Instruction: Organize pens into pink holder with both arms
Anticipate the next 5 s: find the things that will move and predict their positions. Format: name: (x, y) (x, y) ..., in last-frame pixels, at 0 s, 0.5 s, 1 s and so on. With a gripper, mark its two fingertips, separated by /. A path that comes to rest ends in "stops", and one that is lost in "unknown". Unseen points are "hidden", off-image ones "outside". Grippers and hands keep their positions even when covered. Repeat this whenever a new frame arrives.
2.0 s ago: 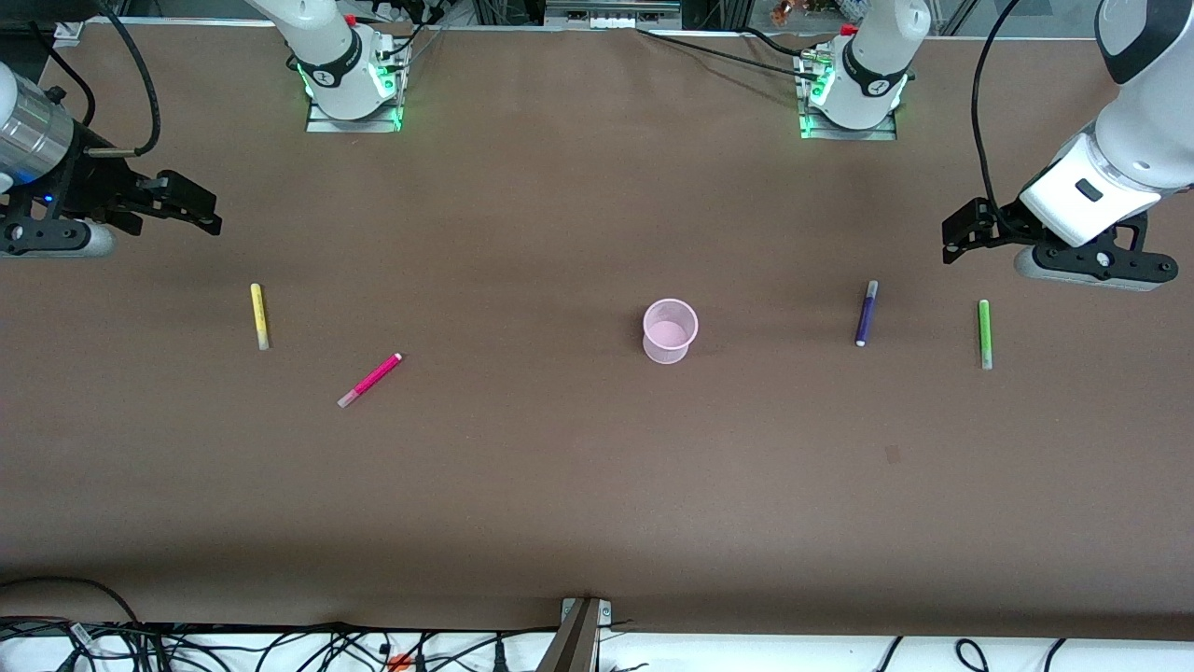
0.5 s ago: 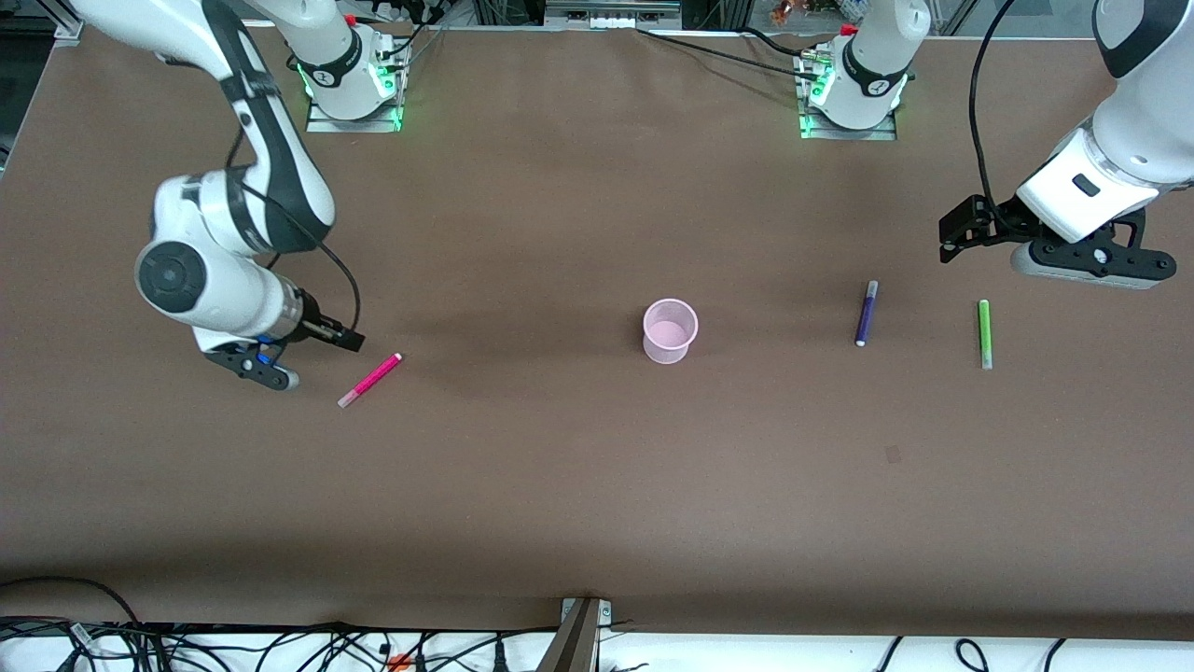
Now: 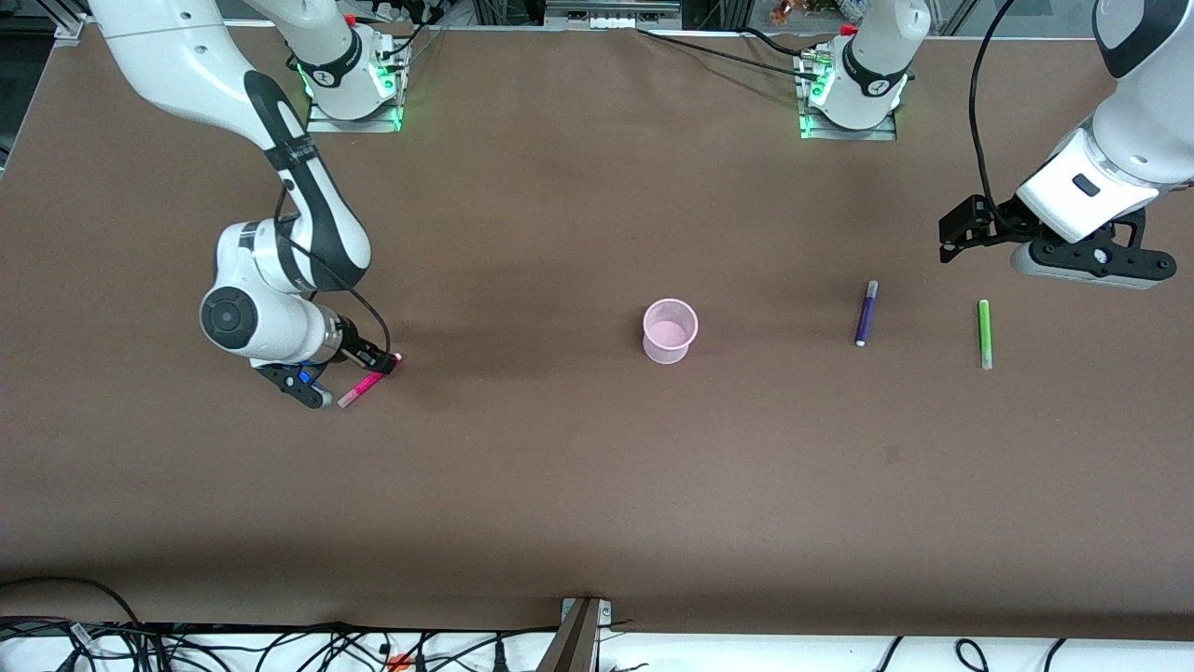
pink pen: (369, 381) (369, 381) (372, 381) (390, 368) (463, 329) (539, 309) (617, 312) (679, 313) (680, 314) (675, 323) (675, 325)
robot's left gripper: (945, 255)/(1018, 265) (945, 255)/(1018, 265) (945, 255)/(1018, 265) (945, 255)/(1018, 265) (945, 255)/(1018, 266) (945, 255)/(1018, 266) (945, 255)/(1018, 266) (945, 255)/(1018, 266) (941, 254)/(1013, 264) (901, 297)/(960, 306) (860, 317)/(912, 326)
robot's right gripper: (351, 335)/(388, 360) (370, 343)/(399, 364) (380, 357)/(393, 366) (401, 342)/(408, 347) (463, 296)/(470, 302) (559, 275)/(563, 284) (654, 288)/(656, 298) (698, 287)/(700, 298) (695, 293)/(696, 303) (686, 293)/(689, 316) (656, 295)/(669, 340)

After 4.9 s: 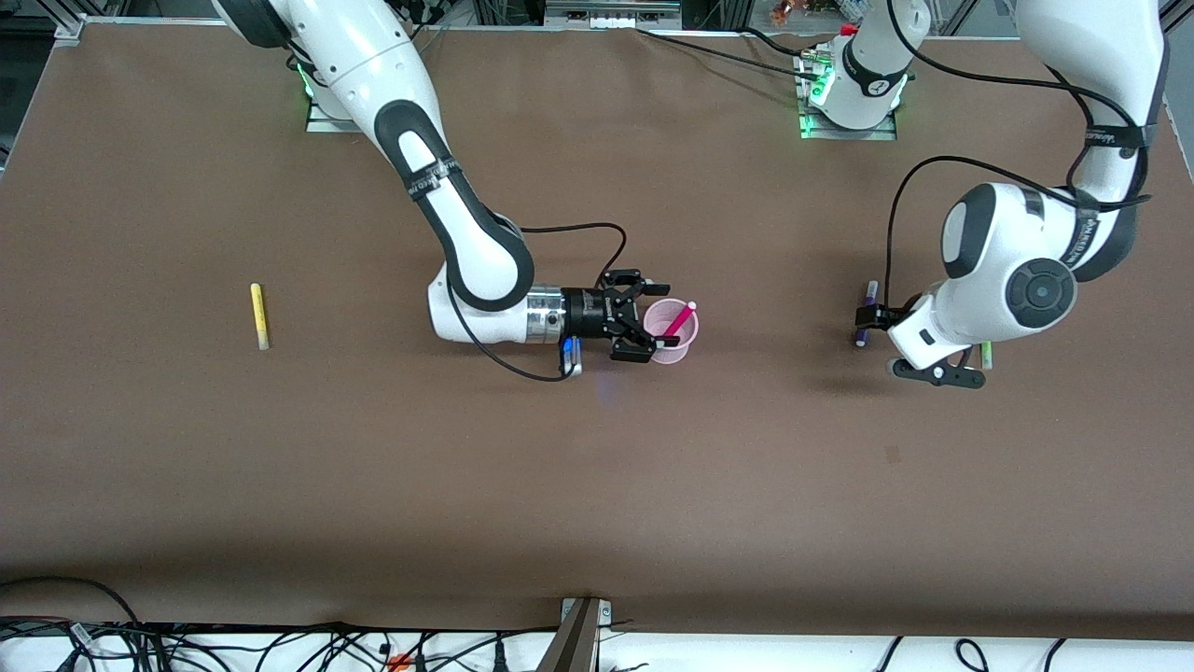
purple pen: (866, 314) hidden hidden hidden hidden hidden hidden (638, 336) (643, 333) (650, 330) (656, 327)
robot's left gripper: (865, 323)/(918, 331) (848, 319)/(898, 332) (841, 329)/(874, 339) (851, 334)/(860, 337) (866, 338)/(875, 342) (826, 319)/(834, 327) (734, 294)/(739, 305) (627, 324)/(629, 336) (624, 328)/(624, 339) (635, 312)/(634, 322) (638, 307)/(634, 328)
robot's right gripper: (669, 292)/(678, 338) (582, 320)/(608, 355) (425, 326)/(464, 349) (275, 268)/(332, 278) (141, 201)/(211, 199) (90, 197)/(162, 194) (95, 204)/(169, 200) (81, 209)/(158, 206) stops

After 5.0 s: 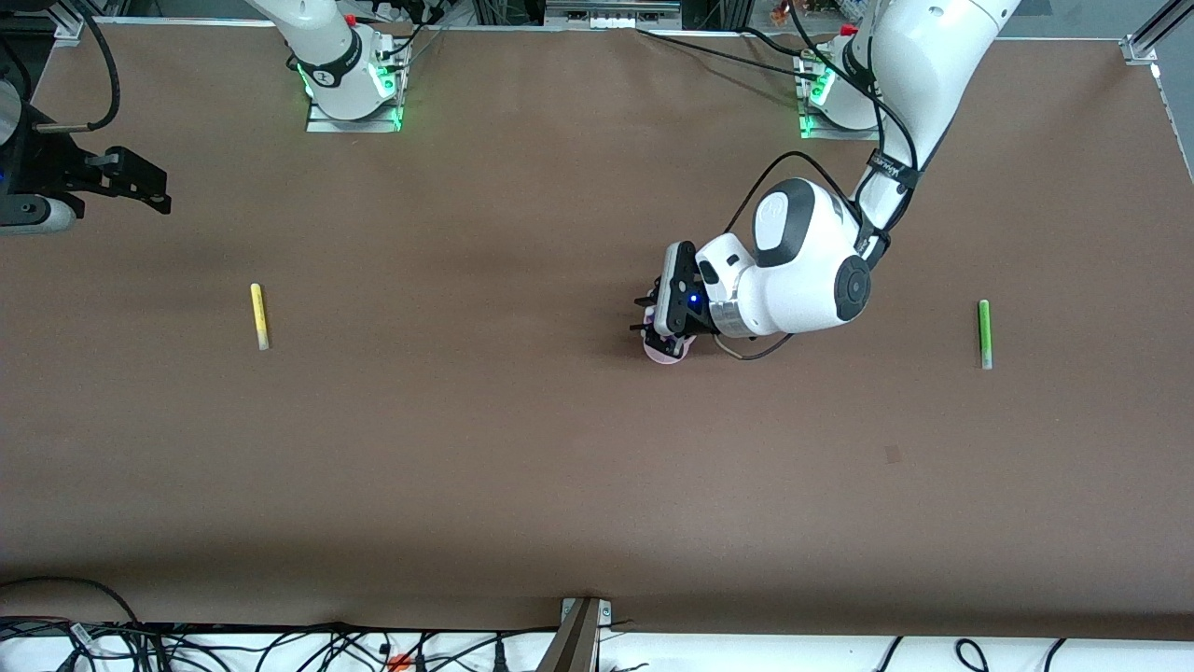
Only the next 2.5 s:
robot's left gripper: (638, 306)/(634, 328) (662, 261)/(660, 318) (724, 234)/(755, 286) (845, 239)/(907, 279) (957, 244)/(1030, 258) (942, 237)/(1016, 249)

